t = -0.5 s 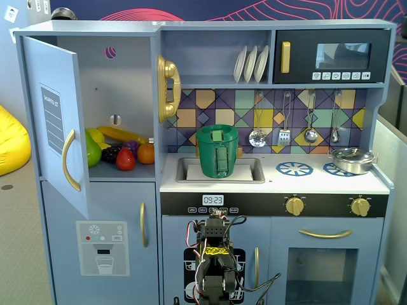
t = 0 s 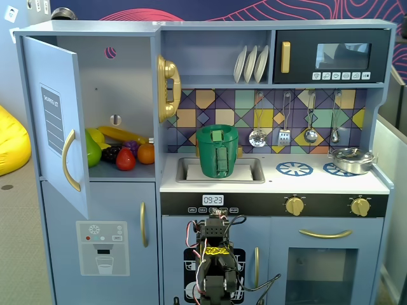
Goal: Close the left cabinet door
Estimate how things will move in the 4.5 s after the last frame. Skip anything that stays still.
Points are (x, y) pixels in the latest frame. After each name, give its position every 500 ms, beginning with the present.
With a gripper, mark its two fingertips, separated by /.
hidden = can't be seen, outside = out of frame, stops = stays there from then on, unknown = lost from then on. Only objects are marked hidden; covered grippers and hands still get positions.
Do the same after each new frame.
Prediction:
blue cabinet door with gold handle and shopping list: (57, 120) (57, 120) (57, 120) (57, 120) (63, 118) (75, 115) (91, 108) stops
black robot gripper: (215, 220)/(215, 230) (152, 228)/(151, 238) (88, 236)/(87, 247) (37, 232)/(35, 242) (37, 210)/(35, 221) (63, 188)/(60, 197) (119, 166)/(114, 173) (172, 193)/(169, 202) (199, 208)/(198, 218) (210, 216)/(210, 226)

